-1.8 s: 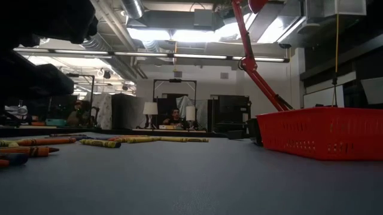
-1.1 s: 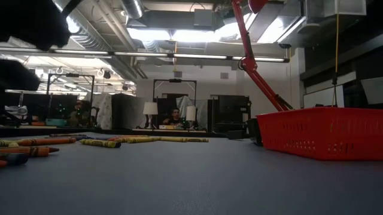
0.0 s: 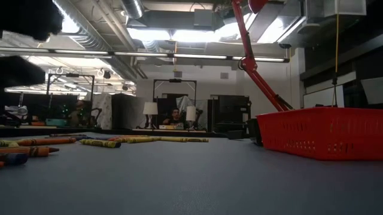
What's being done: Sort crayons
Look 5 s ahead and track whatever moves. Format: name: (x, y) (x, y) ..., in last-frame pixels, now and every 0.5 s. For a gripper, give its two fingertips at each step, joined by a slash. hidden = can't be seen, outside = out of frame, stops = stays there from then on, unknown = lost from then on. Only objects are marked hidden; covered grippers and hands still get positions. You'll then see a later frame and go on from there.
orange crayon: (1, 164) (6, 165) (77, 131) (211, 38) (252, 9) (256, 9) (260, 10) (299, 4) hidden hidden hidden
robot's left gripper: outside outside (59, 148)/(58, 148) (247, 12)/(248, 10) outside outside outside (266, 6)/outside (258, 22)/(261, 8) (185, 62)/(179, 41) outside

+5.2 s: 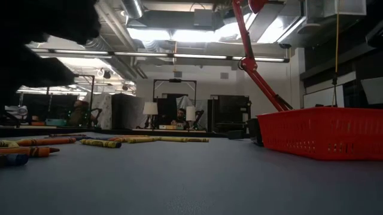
brown crayon: (3, 161) (3, 161) (3, 161) (3, 161) (3, 161) hidden (29, 152) (168, 100) (246, 43) (275, 34) (280, 80)
robot's left gripper: outside outside outside outside outside outside outside (187, 92)/(187, 92) (269, 26)/(269, 25) (276, 14)/(276, 14) (286, 79)/(287, 78)
robot's right gripper: outside outside outside outside outside outside outside outside (370, 36)/(347, 56) (360, 37)/(339, 55) (360, 37)/(338, 55)

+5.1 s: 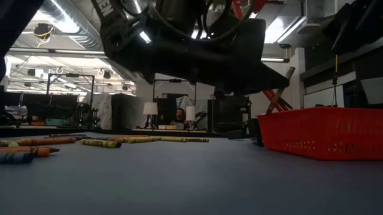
brown crayon: (280, 91) (275, 113) stops
blue crayon: (15, 158) (15, 158) (15, 158) (15, 158) (15, 158) (16, 158) (17, 158) (148, 127) (223, 82) (261, 30) (272, 9)
orange crayon: (23, 152) (23, 152) (23, 152) (23, 152) (23, 152) (23, 153) (23, 154) (29, 153) stops
robot's left gripper: (286, 84)/(288, 83) (282, 85)/(287, 81) (241, 39)/(243, 34) (99, 42)/(92, 32) (21, 126)/outside (17, 166)/outside (32, 167)/(31, 167) (172, 131)/(172, 131) (259, 60)/(259, 60) (276, 9)/(277, 8) outside
robot's right gripper: (360, 37)/(338, 55) (360, 37)/(338, 55) (360, 38)/(339, 55) (363, 38)/(341, 55) (363, 37)/(341, 55) (363, 37)/(340, 55) (362, 35)/(340, 54) (359, 32)/(337, 51) (333, 35)/(319, 50) (290, 30)/(288, 40) (274, 3)/(272, 16)

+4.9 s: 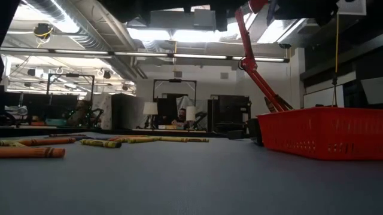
robot's left gripper: outside outside outside outside (283, 2)/outside (270, 37)/(273, 30) (207, 48)/(205, 41) (76, 89)/(66, 81) (27, 134)/(13, 131) (23, 143)/(10, 141) (10, 142)/outside
robot's right gripper: (279, 5)/(276, 18) outside/(267, 6) outside outside/(270, 0) (373, 36)/(368, 40) outside outside outside (367, 10)/(360, 20) (365, 3)/(358, 13) (365, 3)/(358, 13)

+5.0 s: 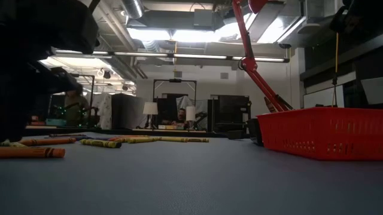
orange crayon: (31, 153) (31, 153) (31, 153) (28, 153) (41, 149) (109, 115) (203, 28) hidden hidden hidden hidden
robot's left gripper: (10, 142)/outside (22, 141)/(7, 140) (24, 141)/(10, 140) (19, 160)/(5, 162) (26, 159)/(25, 159) (138, 118)/(138, 118) (234, 5)/(234, 4) outside outside outside outside
robot's right gripper: (365, 3)/(358, 13) (365, 3)/(358, 13) (365, 3)/(358, 13) (365, 3)/(358, 13) (349, 22)/(343, 30) (322, 31)/(315, 39) (271, 27)/(267, 32) outside outside (242, 4)/(238, 11) outside

